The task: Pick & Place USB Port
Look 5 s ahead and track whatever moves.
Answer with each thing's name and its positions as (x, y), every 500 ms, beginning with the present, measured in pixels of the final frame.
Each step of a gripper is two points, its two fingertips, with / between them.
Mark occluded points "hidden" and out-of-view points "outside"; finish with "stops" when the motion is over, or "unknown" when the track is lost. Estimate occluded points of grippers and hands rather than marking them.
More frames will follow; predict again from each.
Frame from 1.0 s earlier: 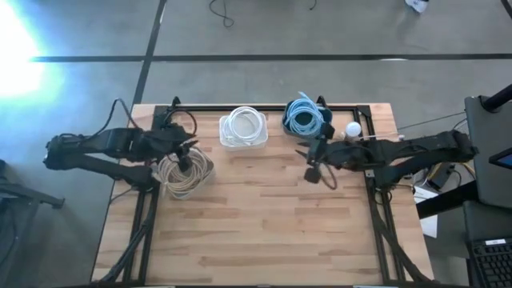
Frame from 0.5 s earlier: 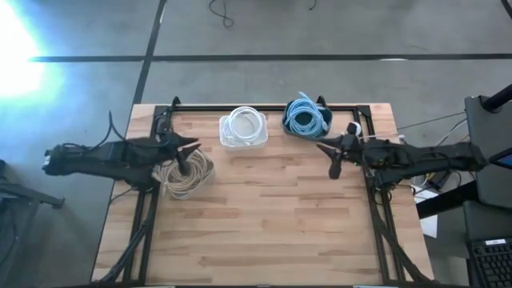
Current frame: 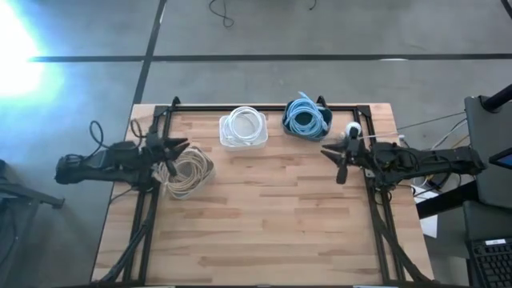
robot's left gripper: (190, 139)/(192, 143) (188, 143)/(189, 147) (192, 147)/(194, 151) (198, 151)/(200, 155) (201, 158)/(201, 162) stops
robot's right gripper: (321, 150)/(322, 145) (322, 154)/(323, 150) (328, 155)/(329, 150) (327, 159)/(328, 155) (325, 164)/(325, 160) (324, 174)/(324, 169) (324, 172)/(324, 167) stops

